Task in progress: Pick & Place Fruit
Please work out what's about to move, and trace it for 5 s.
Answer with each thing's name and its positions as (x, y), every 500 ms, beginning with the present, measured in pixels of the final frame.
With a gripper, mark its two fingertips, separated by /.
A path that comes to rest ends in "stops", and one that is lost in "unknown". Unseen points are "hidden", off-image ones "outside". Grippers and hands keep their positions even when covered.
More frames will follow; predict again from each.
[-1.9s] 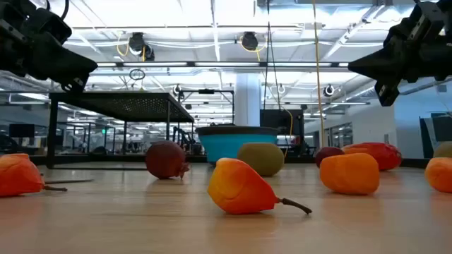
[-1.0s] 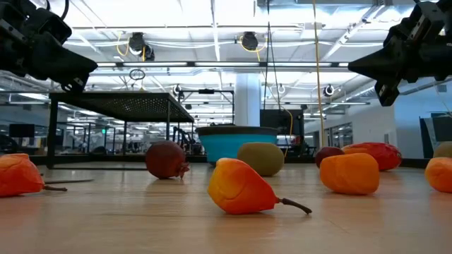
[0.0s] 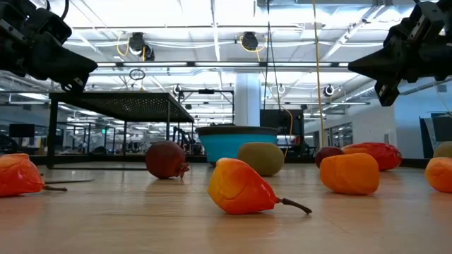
robot's left gripper: (95, 67)/(93, 65) (95, 67)/(93, 65) (95, 67)/(93, 65) (95, 67)/(93, 65) (95, 67)/(93, 65) (101, 56)/(99, 55) (96, 42)/(94, 40) (99, 33)/(97, 32) (126, 51)/(125, 50) (136, 48)/(135, 47) (137, 43)/(137, 42)
robot's right gripper: (350, 71)/(350, 71) (349, 69)/(349, 69) (349, 63)/(349, 63) (349, 56)/(349, 56) (350, 58)/(350, 58) (329, 69)/(329, 69) (289, 77)/(289, 77) (282, 102)/(286, 105) (271, 117)/(280, 123) (271, 119)/(280, 126) (274, 124)/(284, 130)

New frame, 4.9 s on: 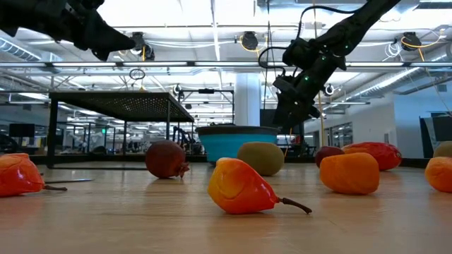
blue and gray colander: (237, 145) (238, 145) (239, 145) (241, 143) (246, 129) (238, 93) (230, 56) (220, 45) (215, 46) (208, 47) (195, 46)
robot's left gripper: (137, 44)/(136, 43) (138, 43)/(137, 42) (138, 43)/(137, 42) (138, 43)/(137, 42) (138, 43)/(137, 42) (146, 33)/(146, 32) (173, 23)/(173, 19) (184, 28)/(191, 27) (177, 38)/(187, 38) (176, 40)/(177, 40) (164, 31)/(164, 31)
robot's right gripper: (274, 123)/(283, 129) (272, 126)/(281, 133) (265, 140)/(274, 146) (263, 137)/(268, 141) (263, 134)/(264, 135) (269, 76)/(269, 76) (260, 39)/(260, 39) (247, 25)/(248, 25) (244, 27)/(245, 27) (237, 26)/(240, 27) (237, 32)/(248, 31)

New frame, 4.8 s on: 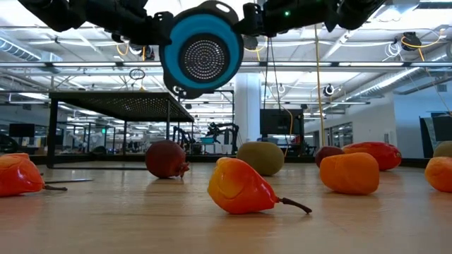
blue and gray colander: (202, 49) (184, 41) (167, 32) (167, 51) (162, 64) (159, 71) (155, 71) (150, 78) (150, 78) (152, 82) (152, 84)
robot's left gripper: (171, 40)/(171, 40) (145, 23)/(145, 23) (137, 26)/(138, 26) (139, 48)/(139, 48) (135, 60)/(136, 60) (131, 68)/(132, 67) (129, 68)/(129, 68) (125, 74)/(125, 74) (125, 74)/(125, 74) (130, 82)/(130, 82) (127, 84)/(129, 83)
robot's right gripper: (234, 27)/(241, 27) (238, 44)/(250, 41) (242, 57)/(244, 55) (235, 65)/(235, 65) (251, 58)/(251, 58) (289, 46)/(289, 46) (297, 50)/(297, 50) (304, 50)/(304, 50) stops

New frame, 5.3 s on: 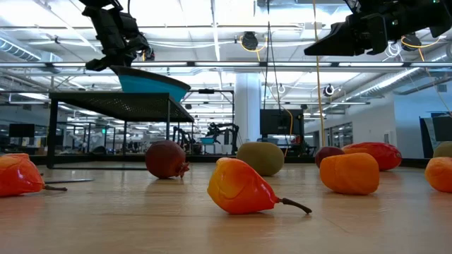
robot's left gripper: (129, 84)/(130, 84) (130, 85)/(135, 83) (128, 86)/(133, 84) (128, 86)/(133, 84) (127, 86)/(134, 84) (121, 88)/(135, 84) (122, 78)/(135, 73) (98, 52)/(112, 45) (72, 27)/(85, 17) (90, 45)/(98, 35) (117, 49)/(113, 31)

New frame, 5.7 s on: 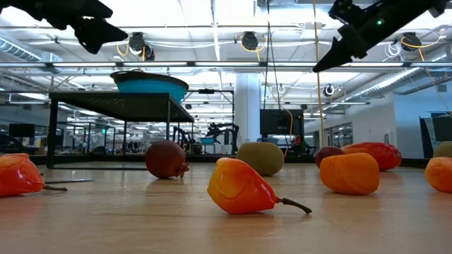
red-orange mango: (371, 157) (371, 157) (371, 157) (371, 157) (369, 157) (369, 156) (370, 156) (371, 156) (371, 156) (371, 156) (364, 146)
robot's left gripper: (128, 36)/(113, 14) (127, 30)/(102, 7) (122, 38)/(96, 21) (108, 39)/(81, 20) (102, 28)/(71, 7) (102, 29)/(71, 7) (102, 28)/(71, 6) (101, 27)/(70, 5) (99, 25)/(64, 2) (98, 25)/(64, 1) (104, 4)/outside
robot's right gripper: (315, 72)/(315, 72) (335, 109)/(335, 109) (351, 123)/(350, 121) (368, 130)/(366, 127) (381, 143)/(376, 139) (381, 143)/(376, 138) (390, 140)/(385, 138) (377, 139)/(374, 139) (378, 150)/(375, 149) (381, 164)/(378, 161) (374, 155)/(373, 153)

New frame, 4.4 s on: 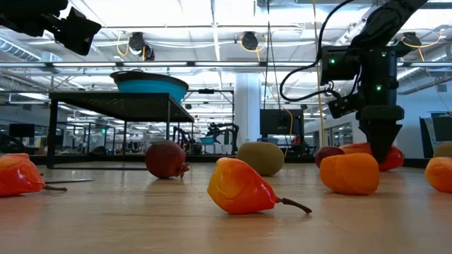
red-orange mango: (371, 157) (370, 153) (341, 118) (307, 70) (282, 30) (266, 17) (251, 15) (247, 14) (247, 14) stops
robot's left gripper: (98, 25)/(64, 1) (101, 12)/outside (123, 3)/outside (145, 4)/outside (175, 4)/outside (205, 10)/outside (217, 10)/outside (224, 6)/outside (226, 3)/outside (241, 8)/outside (243, 6)/outside
robot's right gripper: (380, 164)/(378, 160) (378, 160)/(376, 158) (343, 123)/(343, 124) (296, 75)/(295, 76) (281, 38)/(280, 40) (261, 25)/(261, 26) (242, 27)/(250, 23) (239, 24)/(250, 21) (239, 25)/(251, 24) (239, 24)/(252, 24) (238, 29)/(250, 29)

